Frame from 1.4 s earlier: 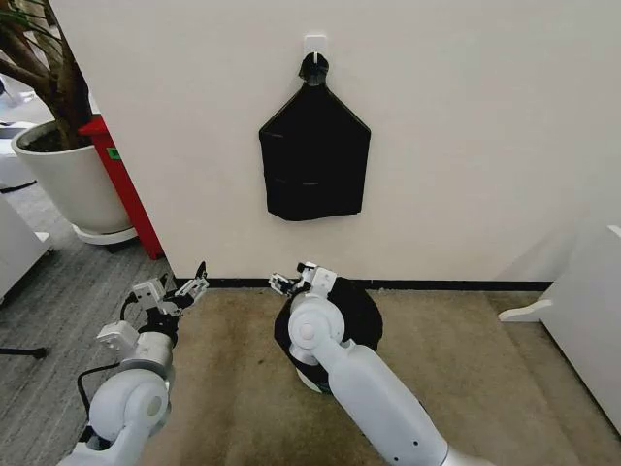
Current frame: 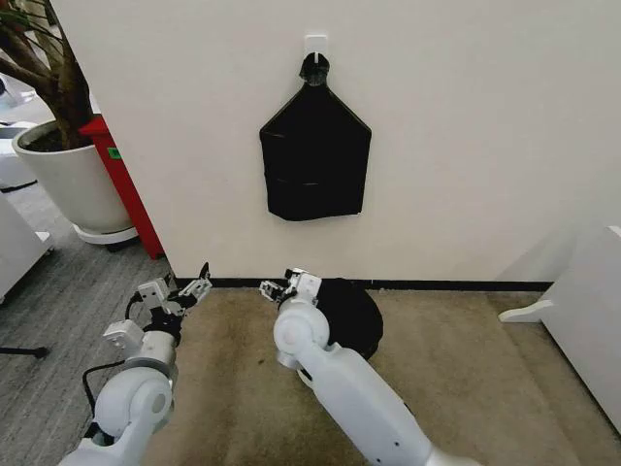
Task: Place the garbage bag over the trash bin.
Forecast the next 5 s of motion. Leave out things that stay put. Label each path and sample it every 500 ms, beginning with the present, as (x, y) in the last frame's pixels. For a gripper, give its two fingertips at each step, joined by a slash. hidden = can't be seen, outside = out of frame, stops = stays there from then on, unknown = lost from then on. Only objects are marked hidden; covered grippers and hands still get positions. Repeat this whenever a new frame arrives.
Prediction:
robot's left gripper: (168, 276)/(203, 265) (172, 279)/(206, 268) (162, 278)/(195, 265) (161, 278)/(194, 264) (163, 279)/(197, 265) (165, 279)/(199, 265) (169, 277)/(202, 264) (167, 274)/(203, 266) (166, 321)/(212, 324) (180, 354)/(230, 358) (183, 350)/(232, 353)
robot's right gripper: (300, 292)/(268, 281) (332, 273)/(299, 261) (421, 327)/(394, 311) (394, 400)/(369, 389) (370, 391)/(346, 382) (372, 396)/(347, 387) (382, 397)/(354, 388) (386, 381)/(354, 378) (470, 346)/(423, 345) (499, 353)/(447, 347) (493, 326)/(445, 324)

